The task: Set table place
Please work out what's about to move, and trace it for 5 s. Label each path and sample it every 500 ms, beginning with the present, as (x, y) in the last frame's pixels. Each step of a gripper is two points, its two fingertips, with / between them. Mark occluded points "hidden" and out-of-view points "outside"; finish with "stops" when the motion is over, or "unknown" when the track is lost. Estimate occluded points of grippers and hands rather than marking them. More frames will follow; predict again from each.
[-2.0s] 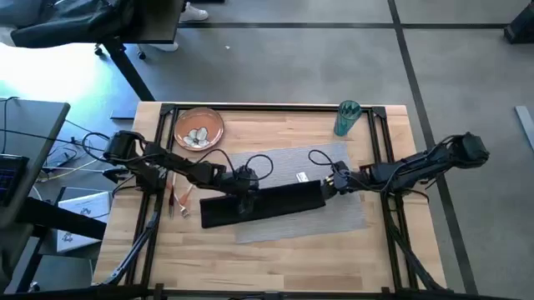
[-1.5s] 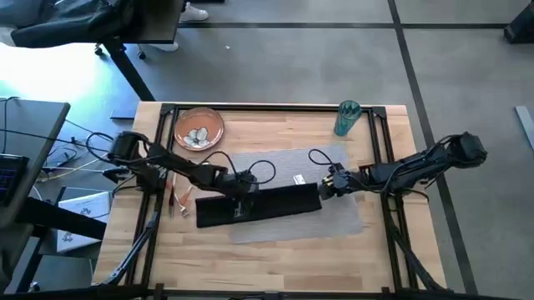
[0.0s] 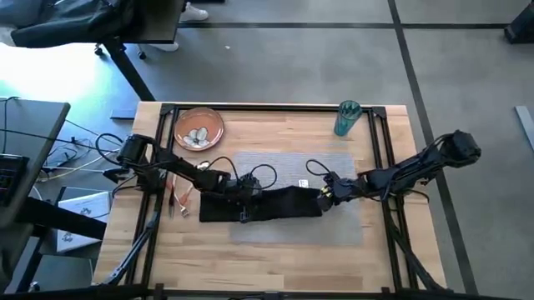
black cloth napkin: (260, 205) (261, 203) (260, 203) (262, 203) (260, 200) (253, 199) (246, 200) (241, 202) (237, 203) (234, 205) (233, 205)
left gripper: (249, 214)/(249, 194) (249, 213)/(249, 193) (249, 213)/(249, 193) (249, 213)/(249, 193) (249, 213)/(249, 193) (248, 213)/(248, 193) (234, 216)/(235, 196) (218, 218)/(220, 199) (205, 218)/(209, 201) (193, 218)/(199, 203) (193, 218)/(199, 203)
right gripper: (320, 207)/(316, 194) (320, 206)/(316, 193) (318, 203)/(315, 196) (323, 199)/(322, 196) (319, 190)/(318, 187) (298, 189)/(297, 186) (281, 192)/(280, 189) (263, 196)/(262, 193) (243, 199)/(242, 196) (223, 203)/(222, 199) (216, 205)/(215, 201)

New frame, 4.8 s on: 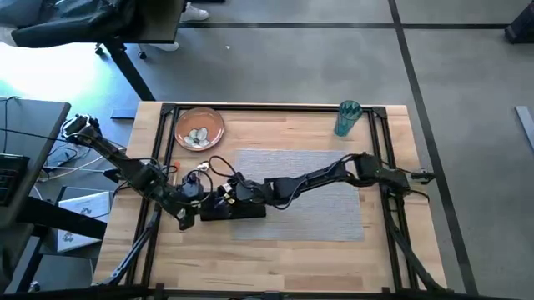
left gripper: (193, 218)/(199, 203) (193, 218)/(199, 203) (196, 218)/(201, 202) (207, 215)/(210, 199) (212, 212)/(214, 197) (212, 210)/(213, 199) (208, 209)/(209, 202) (206, 209)/(206, 202) stops
right gripper: (216, 205)/(215, 202) (216, 206)/(215, 200) (226, 207)/(225, 197) (255, 212)/(254, 198) (259, 214)/(259, 200) (258, 212)/(258, 201) (259, 211)/(259, 203) (256, 209)/(256, 203) stops

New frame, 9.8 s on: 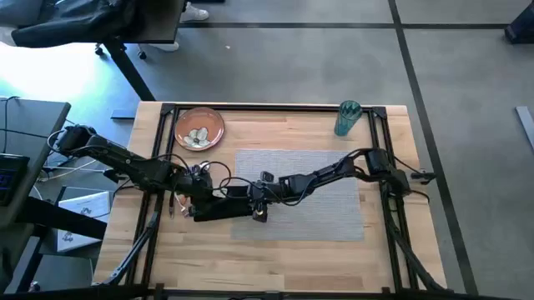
left gripper: (201, 210)/(203, 198) (202, 211)/(204, 199) (202, 211)/(205, 199) (203, 212)/(205, 200) (202, 216)/(206, 202) (203, 219)/(208, 203) (216, 218)/(219, 202) (238, 214)/(239, 200) (244, 211)/(245, 197) (247, 204)/(247, 191) (242, 192)/(242, 180)
right gripper: (254, 207)/(254, 201) (253, 207)/(253, 201) (253, 208)/(253, 201) (253, 209)/(253, 200) (252, 211)/(252, 199) (257, 216)/(257, 200) (283, 225)/(281, 209) (308, 217)/(305, 205) stops

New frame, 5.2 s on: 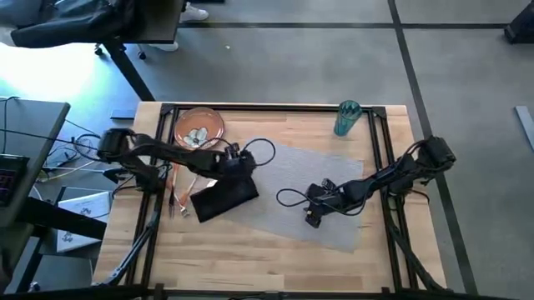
black cloth napkin: (224, 198) (225, 197) (229, 198) (232, 199) (234, 200) stops
left gripper: (238, 187)/(238, 174) (219, 209)/(222, 197) (228, 208)/(230, 196) (227, 208)/(229, 196) (210, 213)/(212, 200) (210, 214)/(212, 201) (217, 210)/(219, 197) (230, 204)/(231, 192) (241, 196)/(241, 184) stops

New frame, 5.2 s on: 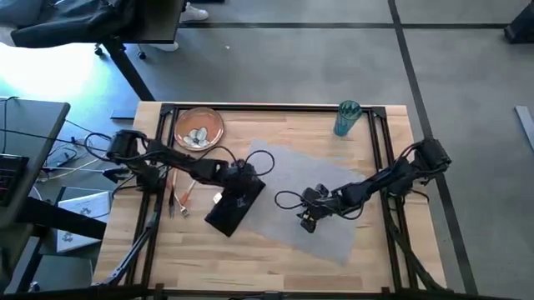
black cloth napkin: (235, 203) (237, 196) (238, 190) (238, 190) (239, 189) (243, 186) (248, 182) (252, 179) (253, 181) (246, 186) (236, 193)
left gripper: (242, 197)/(242, 186) (239, 190)/(239, 178) (237, 182)/(237, 171) (215, 219)/(221, 208) (215, 223)/(222, 212) (224, 217)/(230, 206) (229, 211)/(233, 200) (230, 210)/(234, 199) (225, 215)/(230, 205) (220, 224)/(227, 214) (211, 241)/(220, 232)
right gripper: (304, 223)/(300, 214) (304, 223)/(300, 215) (305, 223)/(300, 215) (305, 223)/(300, 215) (305, 223)/(300, 215) (305, 223)/(300, 215) (305, 223)/(300, 215) (309, 223)/(305, 215) (318, 222)/(314, 213) (316, 216)/(313, 208) (313, 208)/(311, 199)

